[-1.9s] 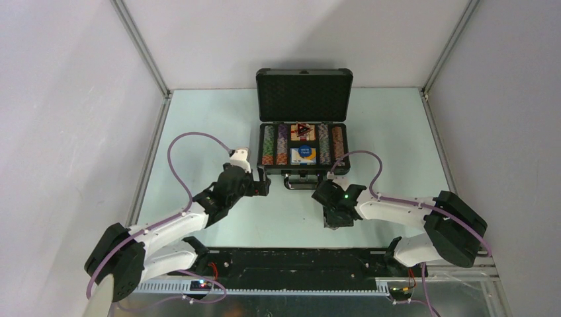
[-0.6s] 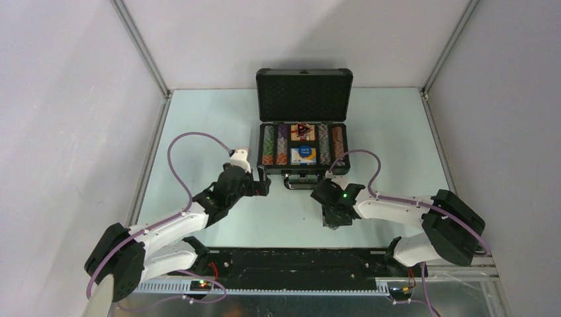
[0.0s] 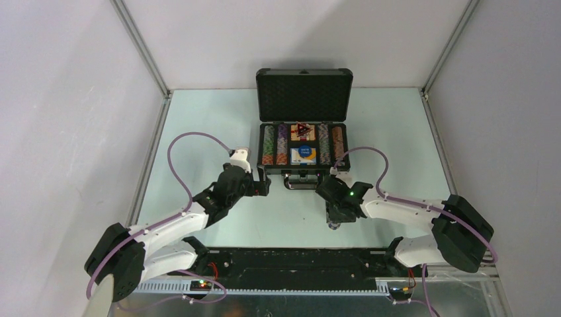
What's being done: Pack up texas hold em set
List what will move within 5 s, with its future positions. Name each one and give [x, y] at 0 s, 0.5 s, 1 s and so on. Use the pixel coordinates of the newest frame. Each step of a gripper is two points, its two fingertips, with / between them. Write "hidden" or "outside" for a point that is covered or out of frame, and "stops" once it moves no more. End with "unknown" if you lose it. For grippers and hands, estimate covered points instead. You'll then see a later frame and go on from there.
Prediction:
robot's left gripper: [248, 178]/[270, 180] [248, 178]/[270, 180] [248, 178]/[270, 180] [248, 178]/[270, 180] [248, 178]/[270, 180] [248, 178]/[270, 180] [247, 178]/[270, 180] [296, 179]/[319, 190] [316, 200]/[338, 213] [327, 212]/[348, 226] [326, 215]/[346, 228]
robot's right gripper: [331, 220]/[342, 219] [330, 221]/[341, 220] [330, 223]/[340, 222] [328, 223]/[341, 223] [327, 223]/[341, 222] [327, 223]/[340, 222] [323, 210]/[343, 210] [358, 178]/[378, 188] [382, 177]/[399, 192] stops

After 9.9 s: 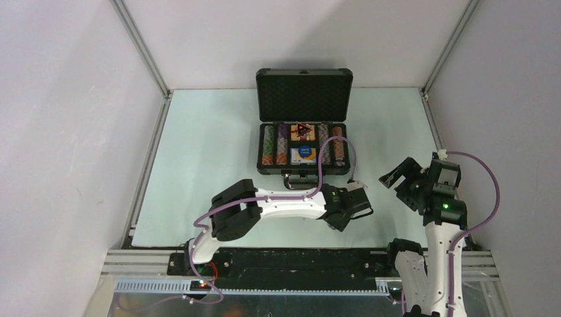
robot's left gripper: [331, 219]/[340, 225] [330, 220]/[339, 226] [329, 219]/[340, 227] [327, 216]/[341, 226] [321, 198]/[340, 210] [265, 185]/[286, 190] [245, 190]/[267, 193] stops
robot's right gripper: [381, 179]/[397, 193] [381, 179]/[397, 193] [380, 179]/[397, 193] [380, 179]/[396, 193] [380, 179]/[397, 193] [371, 178]/[388, 190] [338, 199]/[359, 204] [327, 209]/[349, 213] [324, 216]/[345, 220] [327, 222]/[342, 224] [329, 223]/[341, 225]

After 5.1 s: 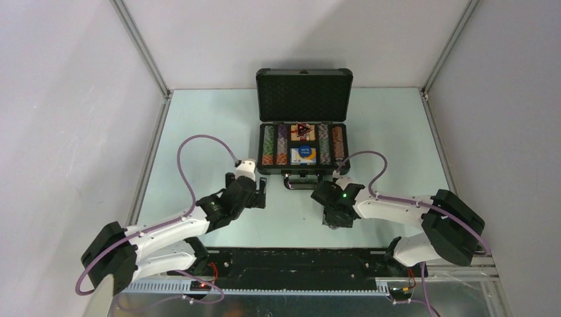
robot's left gripper: [242, 189]/[264, 192] [242, 189]/[263, 192] [242, 190]/[263, 193] [242, 190]/[263, 193] [242, 188]/[263, 190] [265, 173]/[281, 171] [279, 184]/[289, 181] [284, 194]/[289, 189] [285, 195]/[286, 191] [286, 200]/[287, 197] [289, 202]/[290, 199]
robot's right gripper: [329, 223]/[341, 225] [329, 223]/[340, 224] [329, 222]/[340, 223] [330, 221]/[341, 222] [330, 218]/[341, 218] [321, 213]/[332, 209] [308, 208]/[316, 201] [303, 209]/[310, 200] [297, 207]/[305, 197] [293, 206]/[300, 195] [293, 207]/[299, 197]

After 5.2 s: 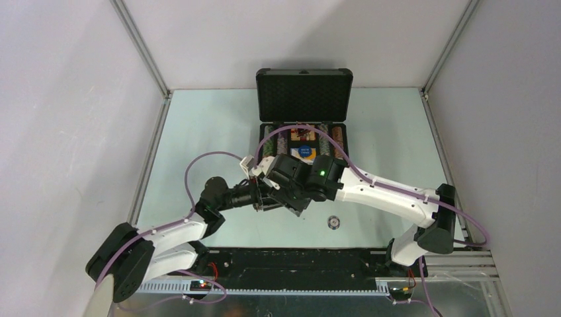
poker chip: hidden hidden hidden hidden hidden hidden hidden [290, 194] [285, 186] stops
robot's left gripper: [289, 202]/[290, 199] [290, 202]/[291, 199] [292, 200]/[292, 199] [292, 199]/[292, 198] [293, 199]/[293, 198] [293, 198]/[293, 198] [294, 201]/[294, 200] [291, 193]/[291, 193] [285, 184]/[285, 184] stops
robot's right gripper: [293, 207]/[299, 197] [291, 208]/[297, 197] [290, 207]/[297, 196] [289, 206]/[296, 195] [288, 204]/[295, 194] [288, 204]/[295, 194] [279, 202]/[295, 184] [306, 187]/[316, 186] [287, 193]/[293, 192] [288, 192]/[293, 190] [284, 188]/[288, 187]

